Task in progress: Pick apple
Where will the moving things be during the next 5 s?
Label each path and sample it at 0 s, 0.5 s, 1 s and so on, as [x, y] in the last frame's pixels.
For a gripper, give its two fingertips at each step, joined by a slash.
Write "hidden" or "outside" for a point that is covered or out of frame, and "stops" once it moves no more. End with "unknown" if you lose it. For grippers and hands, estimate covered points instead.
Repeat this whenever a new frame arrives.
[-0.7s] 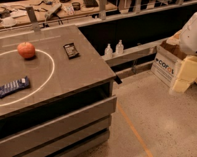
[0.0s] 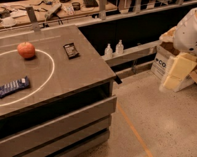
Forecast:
robot gripper: [163, 89]/[160, 38] [141, 81]/[143, 33] [119, 73]/[126, 28] [99, 67]/[112, 27] [86, 65]/[102, 32] [74, 65]/[87, 36] [66, 64]/[76, 37] [60, 63]/[68, 36] [52, 63]/[61, 36] [43, 63]/[52, 36] [34, 61]/[44, 36]

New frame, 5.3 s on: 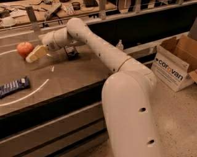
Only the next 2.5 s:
red apple: [26, 50] [26, 50] [27, 50] [31, 46] [40, 39] [46, 34]
robot gripper: [28, 60]/[39, 36] [21, 59]/[32, 39] [21, 56]/[29, 40] [25, 49]/[31, 37] [33, 41]/[40, 29] [38, 36]/[47, 24]

